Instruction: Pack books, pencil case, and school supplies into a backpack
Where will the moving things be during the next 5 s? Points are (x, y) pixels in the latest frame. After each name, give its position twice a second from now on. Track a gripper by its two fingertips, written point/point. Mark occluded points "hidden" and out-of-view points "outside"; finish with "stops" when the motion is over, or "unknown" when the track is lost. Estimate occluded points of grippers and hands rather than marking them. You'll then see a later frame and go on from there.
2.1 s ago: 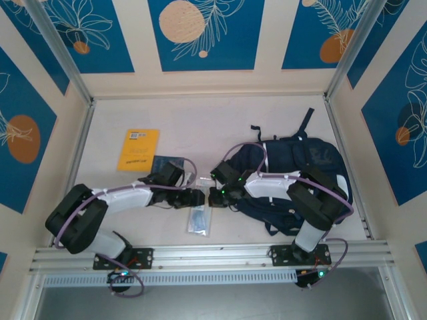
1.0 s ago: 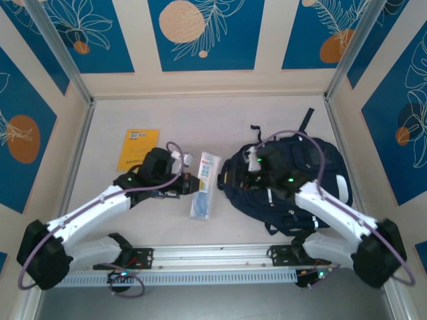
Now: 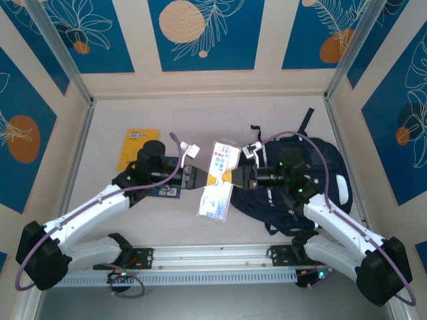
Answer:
clear plastic stationery pouch: (220, 181) (232, 171) (246, 158) (242, 156) (242, 155) (213, 150) (200, 152) (193, 156) (185, 160) (186, 162) (199, 166)
navy backpack: (288, 185) (288, 185) (288, 185) (288, 185) (288, 185) (288, 185) (288, 185) (288, 185) (288, 185) (284, 184) (273, 179)
robot's left gripper: (216, 179)/(216, 179) (210, 177)/(217, 175) (210, 167)/(215, 158) (222, 167)/(225, 160) (224, 160)/(224, 159) (201, 156)/(202, 155) (179, 164)/(180, 164) (174, 163)/(175, 163) (174, 163)/(175, 164) (174, 164)/(176, 164) (190, 168)/(191, 168)
robot's right gripper: (224, 170)/(224, 170) (241, 161)/(241, 161) (258, 150)/(258, 151) (254, 149)/(254, 149) (253, 148)/(253, 148) (260, 151)/(266, 157) (266, 160)/(276, 164) (254, 165)/(273, 168) (259, 169)/(265, 169) (268, 160)/(269, 160) (267, 156)/(268, 156)

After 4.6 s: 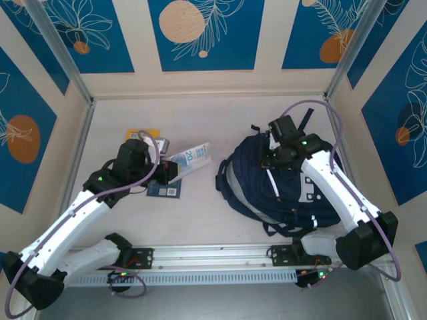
clear plastic stationery pouch: (187, 163) (203, 168) (223, 173) (244, 179) hidden hidden hidden hidden hidden hidden hidden
dark blue book: (165, 177) (165, 177) (165, 177) (165, 177) (165, 177) (165, 177) (165, 177) (165, 177) (170, 179) (177, 182) (183, 188)
navy backpack: (284, 184) (269, 177) (258, 172) (256, 172) (256, 175) (257, 177) (262, 180) (277, 186) (283, 188) stops
robot's left gripper: (177, 165)/(178, 165) (194, 169)/(195, 169) (208, 176)/(208, 175) (248, 179)/(249, 179) (256, 182)/(269, 177) (232, 178)/(246, 177) (183, 165)/(201, 162) (159, 169)/(182, 164) (165, 176)/(184, 169) (175, 177)/(192, 169) (184, 193)/(202, 186)
robot's right gripper: (270, 159)/(271, 160) (264, 153)/(264, 153) (263, 140)/(263, 141) (261, 142)/(262, 142) (262, 147)/(262, 147) (264, 152)/(265, 153) (266, 157)/(267, 157) (263, 165)/(268, 165) (260, 166)/(273, 165) (248, 175)/(258, 174) (236, 180)/(245, 178)

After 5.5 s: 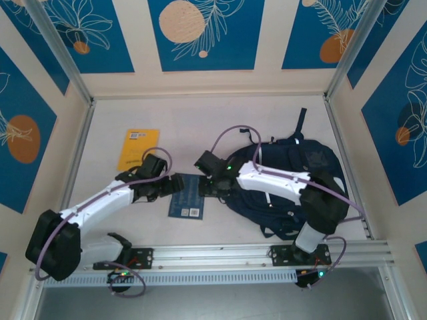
dark blue book: (188, 196) (188, 196) (188, 196) (188, 197) (185, 198) (186, 197) (191, 192) (197, 188) (205, 166) (204, 155) (198, 154)
robot's left gripper: (162, 190)/(180, 183) (167, 193)/(182, 188) (173, 195)/(184, 191) (172, 198)/(183, 193) (171, 200)/(182, 196) (172, 200)/(182, 196) (172, 200)/(181, 196) (169, 195)/(182, 188) (171, 186)/(182, 170) (175, 175)/(178, 158) (183, 173)/(186, 159)
robot's right gripper: (207, 186)/(213, 187) (208, 185)/(216, 187) (202, 187)/(210, 189) (201, 186)/(209, 187) (199, 188)/(206, 188) (192, 188)/(200, 189) (190, 190)/(196, 192) (201, 186)/(203, 187) (213, 161)/(214, 162) (215, 150)/(215, 152) (208, 149)/(209, 151)

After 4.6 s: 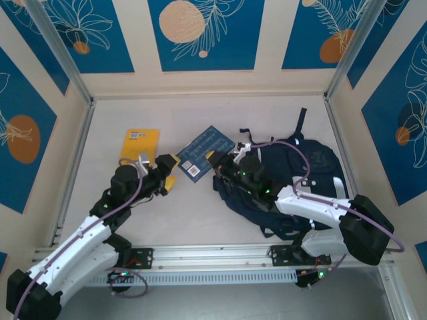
dark blue book: (204, 154) (197, 154) (196, 153) (191, 158) (189, 162) (188, 165) (189, 167) (189, 167) (190, 167) (190, 167) (194, 168)
robot's left gripper: (176, 175)/(179, 158) (184, 171)/(186, 159) (183, 161)/(183, 160) (179, 163)/(180, 162) (174, 157)/(175, 156) (174, 164)/(176, 163) (176, 165)/(178, 164) stops
robot's right gripper: (214, 150)/(215, 152) (207, 150)/(208, 151) (206, 150)/(207, 151) (218, 152)/(222, 157) (246, 149)/(262, 154) (255, 163)/(279, 163) (250, 169)/(270, 168) (253, 172)/(265, 169) (256, 172)/(267, 170) (255, 177)/(262, 175) (266, 166)/(266, 166)

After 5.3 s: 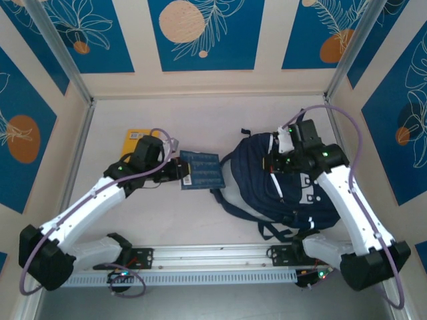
dark blue book: (202, 171) (223, 175) (232, 177) hidden hidden hidden hidden hidden hidden hidden hidden
navy backpack: (280, 183) (269, 181) (266, 180) (266, 179) (266, 179) (266, 179) (266, 179) (273, 181) (276, 184) stops
robot's left gripper: (189, 168)/(190, 167) (213, 171)/(214, 171) (222, 174)/(222, 173) (257, 174)/(258, 173) (275, 178)/(283, 173) (253, 177)/(264, 172) (207, 171)/(219, 165) (165, 160)/(183, 151) (144, 149)/(162, 138) (146, 152)/(160, 143) (152, 166)/(163, 154)
robot's right gripper: (271, 162)/(272, 162) (268, 160)/(268, 160) (268, 156)/(268, 156) (268, 153)/(268, 153) (269, 152)/(269, 152) (273, 152)/(273, 152) (275, 153)/(275, 153) (263, 153)/(267, 153) (255, 150)/(270, 149) (236, 179)/(248, 176) (229, 180)/(240, 177)

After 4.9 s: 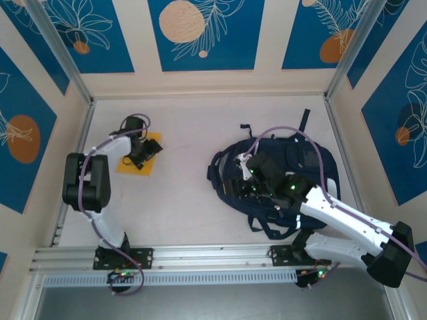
yellow notebook: (139, 153) (148, 160) (156, 168) (163, 174) (162, 175) (161, 176) (160, 176) (161, 176) (170, 188) (175, 199) (174, 201)
robot's left gripper: (148, 162)/(160, 151) (176, 177)/(189, 166) (145, 174)/(159, 162) (139, 184)/(152, 173) (143, 185)/(154, 175) (144, 186)/(153, 177) (145, 185)/(154, 177) (146, 185)/(156, 176) (144, 186)/(157, 175) (153, 201)/(164, 193) (155, 203)/(165, 197)
robot's right gripper: (231, 180)/(242, 177) (225, 180)/(235, 177) (207, 178)/(214, 177) (182, 169)/(192, 168) (176, 167)/(185, 166) (173, 172)/(181, 173) (168, 170)/(175, 171) (169, 172)/(171, 172) (184, 182)/(184, 182) (192, 194)/(203, 192) (187, 193)/(196, 192)

